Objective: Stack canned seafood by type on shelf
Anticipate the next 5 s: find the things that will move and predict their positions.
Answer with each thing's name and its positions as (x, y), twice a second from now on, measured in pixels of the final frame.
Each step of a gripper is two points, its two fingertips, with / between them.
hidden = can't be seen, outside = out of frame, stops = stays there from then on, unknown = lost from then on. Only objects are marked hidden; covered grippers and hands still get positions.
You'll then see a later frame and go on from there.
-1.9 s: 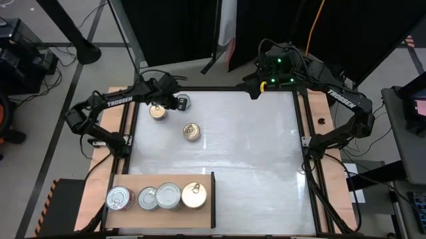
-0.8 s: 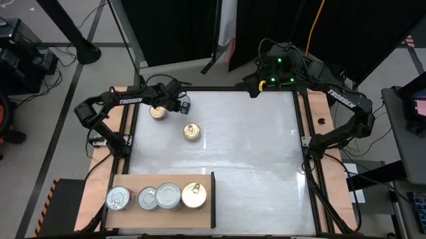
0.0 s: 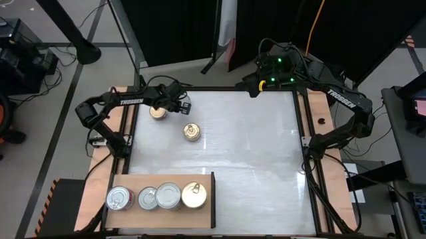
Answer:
silver can: (182, 102) (182, 102) (183, 103) (187, 106) (195, 108) (198, 109) (202, 113) (207, 125) (211, 132) stops
robot's left gripper: (179, 107)/(179, 107) (179, 106)/(179, 106) (180, 107)/(180, 107) (177, 115)/(177, 115) (186, 107)/(189, 111) (193, 100)/(196, 112) (198, 103)/(200, 114) (204, 111)/(203, 121) (212, 121)/(209, 131) (201, 123)/(200, 134) (180, 114)/(186, 123)
robot's right gripper: (235, 85)/(242, 79) (235, 85)/(242, 80) (235, 86)/(242, 80) (235, 87)/(241, 80) (235, 87)/(241, 80) (234, 92)/(239, 85) (234, 93)/(239, 86) (237, 96)/(242, 90) (239, 109)/(246, 103) (225, 130)/(235, 128) (212, 128)/(224, 129)

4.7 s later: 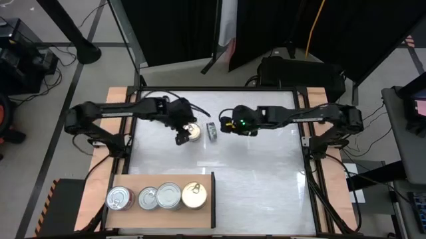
silver can: (212, 131) (212, 129) hidden hidden (202, 110) (196, 102) (196, 101) (173, 124) (149, 164) (158, 186) (167, 193)
robot's left gripper: (189, 125)/(191, 135) (173, 109)/(179, 117) (167, 110)/(173, 118) (175, 110)/(181, 117) (187, 86)/(188, 88) (189, 93)/(183, 95) (191, 99)/(189, 100) (178, 118)/(174, 118) (148, 158)/(144, 156) (155, 178)/(154, 179) (164, 185)/(164, 188)
robot's right gripper: (221, 129)/(232, 131) (206, 129)/(220, 128) (208, 126)/(217, 123) (212, 123)/(216, 121) (206, 105)/(207, 105) (203, 99)/(204, 98) (203, 97)/(204, 97) (204, 106)/(205, 104) (212, 118)/(210, 112) (210, 117)/(211, 111) (210, 115)/(212, 111)

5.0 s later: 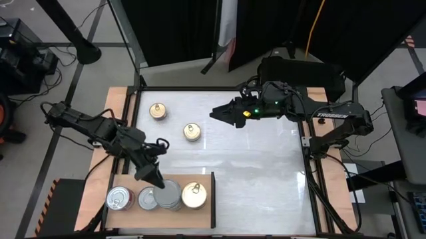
robot's left gripper: (164, 185)/(164, 188) (164, 183)/(164, 188) (164, 182)/(163, 188) (163, 183)/(160, 191) (162, 178)/(154, 191) (158, 179)/(152, 190) (150, 109)/(154, 112) (150, 112)/(151, 112) (154, 116)/(154, 116) stops
robot's right gripper: (210, 115)/(212, 111) (210, 115)/(212, 111) (210, 114)/(213, 109) (210, 113)/(214, 108) (210, 112)/(214, 108) (210, 113)/(214, 109) (214, 121)/(220, 116) (225, 123)/(232, 114) (229, 115)/(236, 107) stops

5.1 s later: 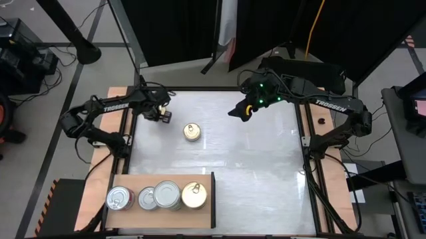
gold-lidded can: (158, 112) (158, 117) (156, 118) (156, 118) (158, 121) (161, 103) (147, 67) (146, 94) (158, 110) (169, 124) (177, 139)
robot's left gripper: (155, 119)/(155, 119) (158, 130)/(158, 130) (149, 109)/(157, 117) (152, 105)/(156, 118) (155, 114)/(157, 120) (154, 102)/(157, 105) (147, 72)/(139, 69) (136, 101)/(128, 92) (153, 112)/(148, 104) (167, 119)/(165, 112) (170, 115)/(163, 105)
robot's right gripper: (228, 114)/(235, 106) (228, 114)/(236, 106) (228, 114)/(234, 105) (228, 118)/(233, 109) (228, 117)/(233, 108) (217, 100)/(216, 89) (187, 104)/(194, 80) (175, 114)/(178, 101) (174, 120)/(175, 109) (174, 123)/(172, 115) (177, 127)/(177, 120)

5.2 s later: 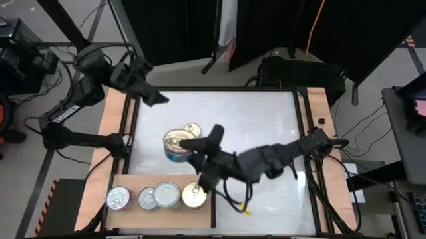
gold-lidded can: (180, 145) (194, 170) (195, 190) (192, 194) stops
robot's left gripper: (169, 103)/(158, 93) (168, 72)/(156, 66) (165, 67)/(153, 62) (165, 62)/(153, 57) (166, 61)/(154, 58) (167, 62)/(156, 58) (171, 61)/(161, 57) (166, 60)/(156, 62) (162, 61)/(157, 66) (149, 58)/(148, 63) (150, 61)/(149, 66)
robot's right gripper: (179, 145)/(181, 136) (201, 166)/(202, 158) (197, 203)/(193, 197) (195, 195)/(191, 191) (195, 199)/(190, 190) (195, 204)/(190, 188) (197, 215)/(191, 196) (221, 130)/(227, 113) (194, 124)/(195, 120) (192, 133)/(192, 133) (195, 140)/(195, 140)

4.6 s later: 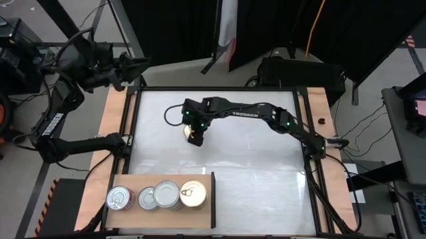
gold-lidded can: (192, 132) (192, 133) (192, 133) (192, 132) (195, 136) (197, 149) (195, 165) (193, 173) (192, 176) (192, 175) (193, 171)
robot's left gripper: (150, 59)/(149, 64) (149, 62)/(149, 67) (145, 64)/(145, 69) (143, 66)/(142, 71) (141, 70)/(140, 75) (139, 71)/(139, 77) (142, 78)/(142, 83) (144, 107)/(144, 111) (144, 111)/(143, 116) (149, 114)/(149, 119) (152, 118)/(151, 123)
robot's right gripper: (192, 134)/(192, 134) (196, 141)/(196, 141) (194, 135)/(194, 135) (197, 135)/(197, 135) (204, 138)/(204, 138) (212, 143)/(212, 143) (209, 150)/(209, 150) (202, 158)/(202, 158) (216, 134)/(216, 134) (237, 118)/(237, 118) (232, 115)/(232, 115)

